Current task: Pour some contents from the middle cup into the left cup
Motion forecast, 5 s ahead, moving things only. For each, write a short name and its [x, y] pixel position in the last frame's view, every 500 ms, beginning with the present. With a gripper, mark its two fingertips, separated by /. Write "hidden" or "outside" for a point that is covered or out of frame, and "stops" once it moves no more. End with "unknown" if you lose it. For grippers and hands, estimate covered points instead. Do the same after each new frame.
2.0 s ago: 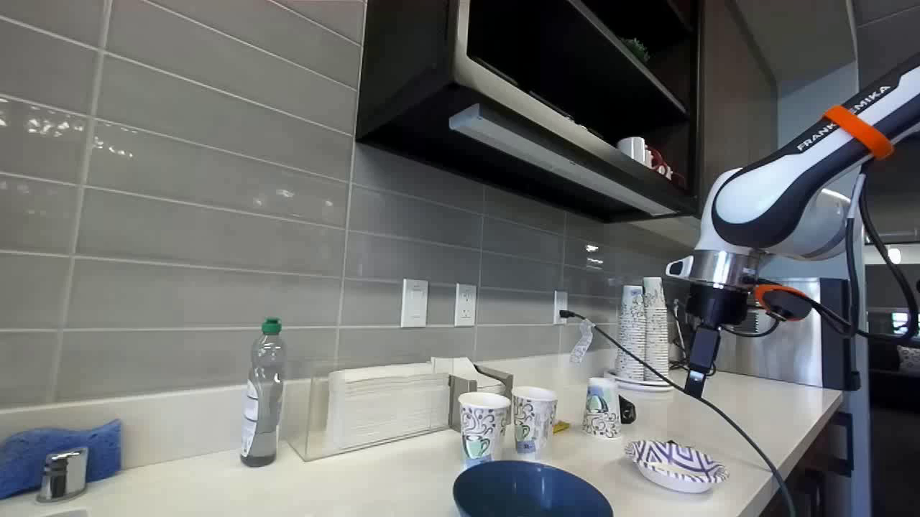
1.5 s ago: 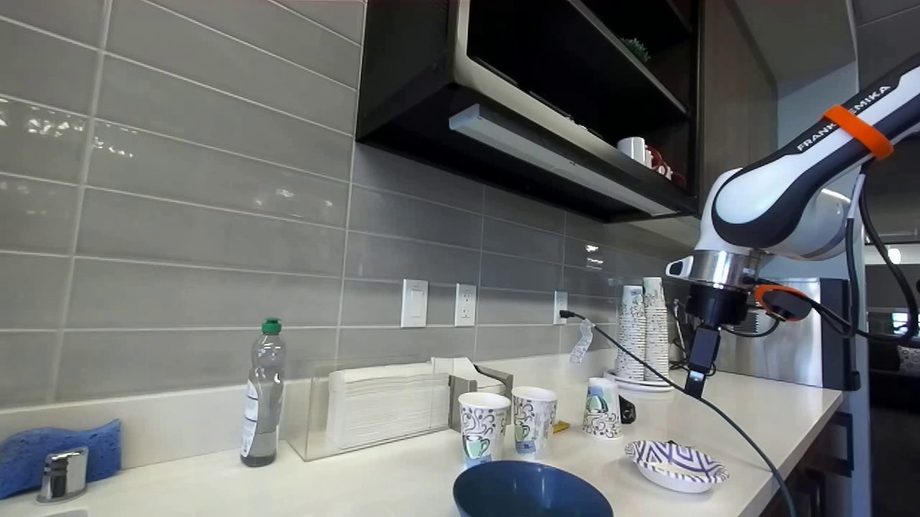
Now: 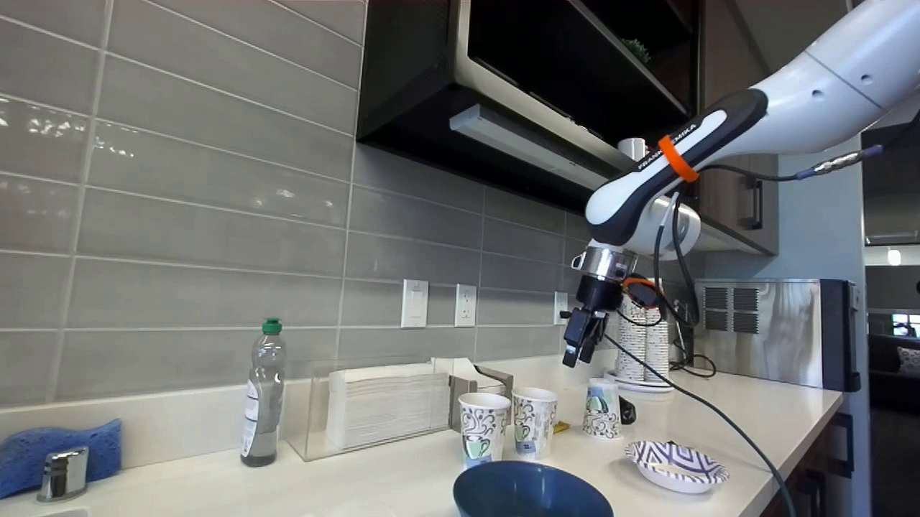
patterned paper cup: [533, 422] [533, 422] [533, 422] [533, 422] [533, 422] [534, 422] [535, 420] [531, 411] [512, 378] [492, 351] [473, 345]
gripper: [585, 361]/[569, 366] [578, 366]/[562, 370] [574, 368]/[557, 372] [564, 376]/[544, 381] [560, 389]/[539, 394] [556, 399]/[540, 403] [548, 406]/[544, 407] [545, 398]/[544, 399] [529, 362]/[528, 362] [500, 335]/[499, 335] [480, 328]/[479, 329]

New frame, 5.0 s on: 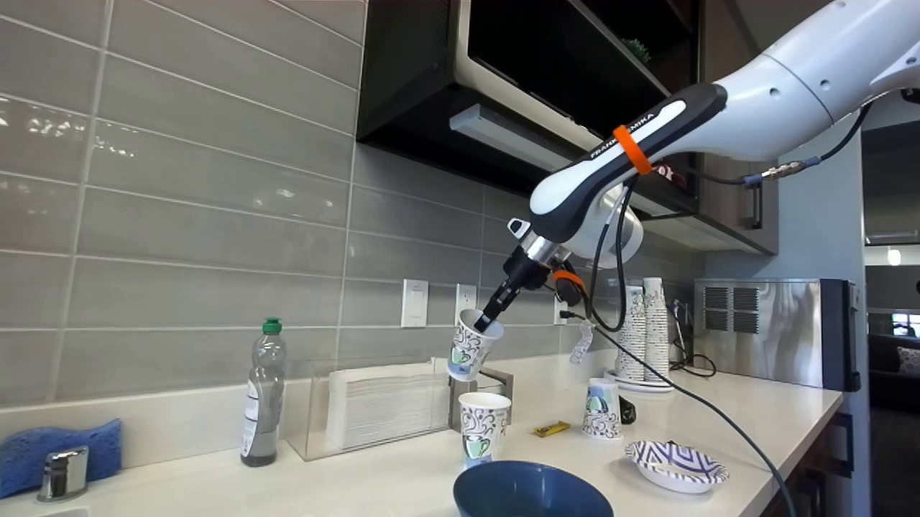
patterned paper cup: [473, 345] [471, 352] [469, 358] [457, 340] [444, 323] [438, 319] [432, 318] [439, 329] [445, 337] [451, 343] [454, 343]
gripper: [480, 328]/[479, 329] [477, 333]/[476, 334] [471, 337]/[471, 338] [458, 321]/[457, 322] [446, 301]/[446, 302] [443, 301]/[442, 303] [437, 298]/[436, 299] [449, 316]/[448, 318] [449, 320]/[449, 322] [460, 323]/[459, 325] [464, 321]/[463, 323]

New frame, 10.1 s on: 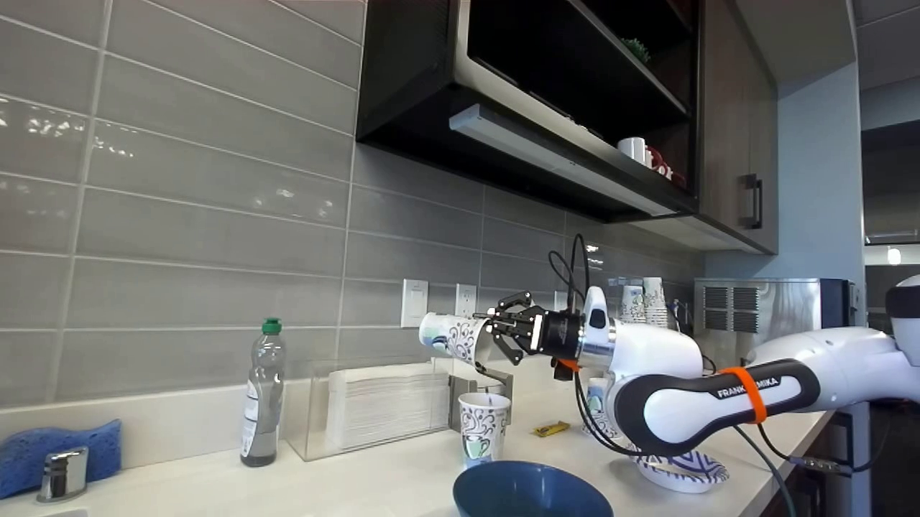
patterned paper cup: [457, 337] [456, 337] [458, 334] [464, 330] [460, 328] [457, 315] [456, 297] [456, 292] [462, 289] [466, 284] [473, 284]
gripper: [473, 320]/[472, 323] [471, 320]/[470, 323] [472, 314]/[471, 317] [481, 313]/[480, 316] [477, 312]/[476, 315] [469, 297]/[468, 299] [468, 281]/[467, 283] [466, 276]/[465, 278] [470, 272]/[469, 273] [474, 270]/[473, 271] [480, 270]/[479, 272]

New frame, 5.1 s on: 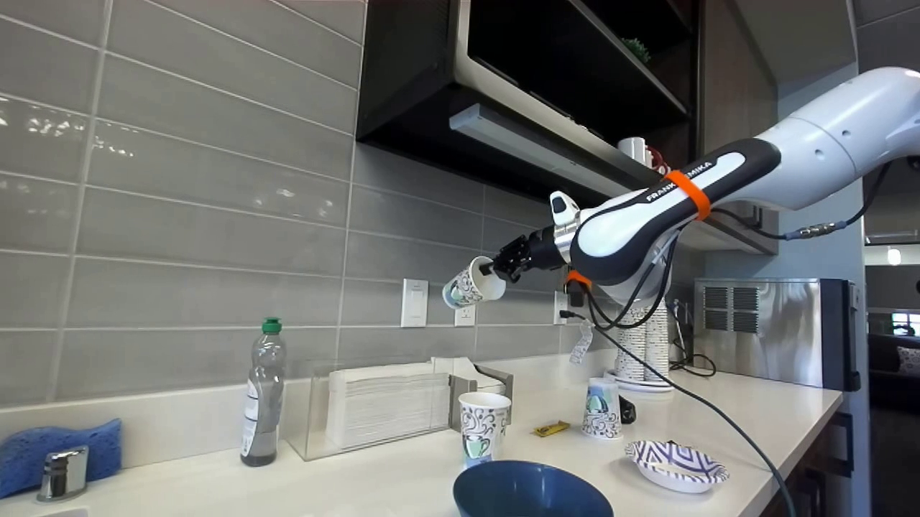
patterned paper cup: [474, 284] [500, 290] [522, 313] [542, 337] [549, 353] [551, 377] [553, 401] [556, 421] [557, 430] stops
gripper: [482, 270]/[482, 271] [506, 276]/[506, 277] [527, 299]/[527, 300] [549, 322]/[548, 323] [556, 338]/[555, 339] [554, 361]/[553, 361] [563, 384]/[562, 385] [566, 405]/[565, 405] [570, 412]/[566, 413] [576, 390]/[560, 393] [584, 345]/[562, 348]

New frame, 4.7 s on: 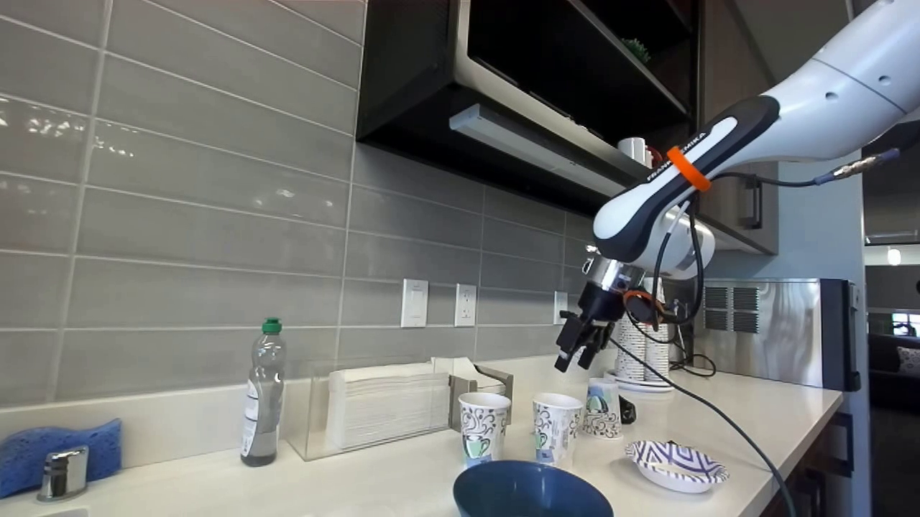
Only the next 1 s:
gripper: [582, 368]/[561, 371] [581, 333]/[559, 334] [572, 327]/[545, 325]

